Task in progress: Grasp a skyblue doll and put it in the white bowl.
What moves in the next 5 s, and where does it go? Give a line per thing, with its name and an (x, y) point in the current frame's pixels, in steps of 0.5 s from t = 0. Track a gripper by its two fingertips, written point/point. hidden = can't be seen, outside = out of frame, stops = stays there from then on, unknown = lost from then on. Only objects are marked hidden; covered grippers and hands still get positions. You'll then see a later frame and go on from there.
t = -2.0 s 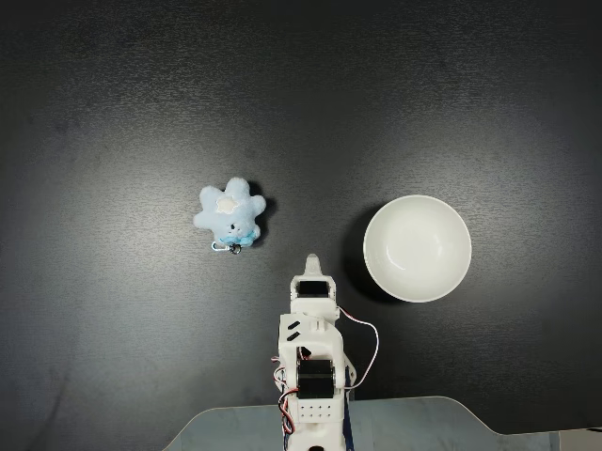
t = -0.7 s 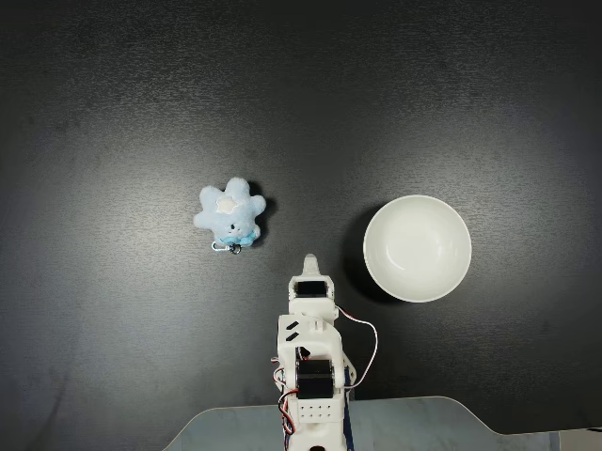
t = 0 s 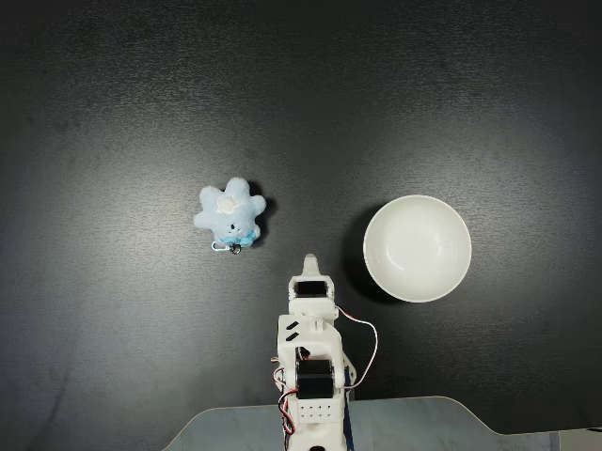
white robot gripper: (310, 256)/(310, 262) (310, 250)/(310, 256) (309, 233)/(309, 240) (309, 246)/(309, 253) (309, 260)/(309, 266) (282, 258)/(283, 265) (238, 246)/(241, 254) (193, 234)/(199, 244) (174, 216)/(200, 251) (161, 197)/(212, 264) (163, 195)/(224, 275)

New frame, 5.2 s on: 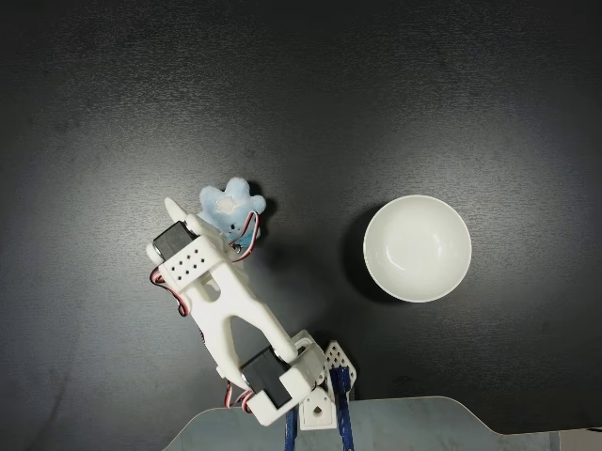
sky-blue plush doll: (230, 214) (230, 214) (230, 214) (230, 214) (230, 215) (238, 234) (232, 226) (272, 214) (348, 205) (405, 207) (434, 227)
white robot gripper: (168, 199)/(229, 280) (167, 146)/(227, 242) (183, 156)/(235, 247) (207, 156)/(244, 244) (220, 183)/(244, 244) (234, 222)/(244, 245) (229, 217)/(236, 233) (273, 203)/(276, 219) (356, 194)/(352, 210) (417, 198)/(407, 212) (444, 221)/(431, 233)

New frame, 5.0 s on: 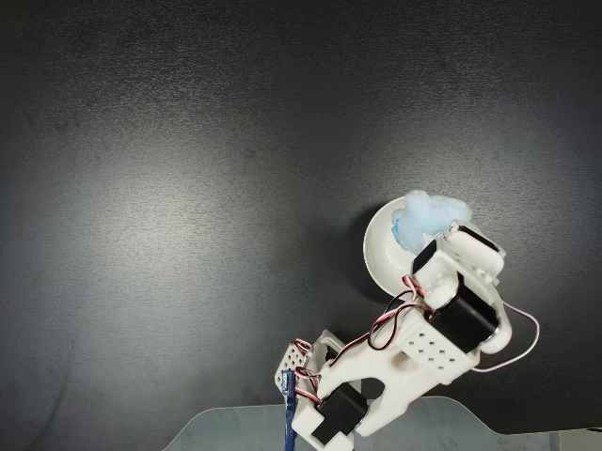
sky-blue plush doll: (434, 227) (426, 242) (423, 246) (425, 243) (428, 246) (432, 250) stops
white robot gripper: (444, 221)/(431, 233) (437, 235)/(424, 248) (435, 239)/(422, 252) (436, 236)/(423, 249) (459, 216)/(421, 253) (488, 193)/(419, 259) (448, 195)/(392, 253) (390, 204)/(359, 243) (332, 212)/(326, 233) (316, 243)/(316, 255) (312, 265)/(312, 272)

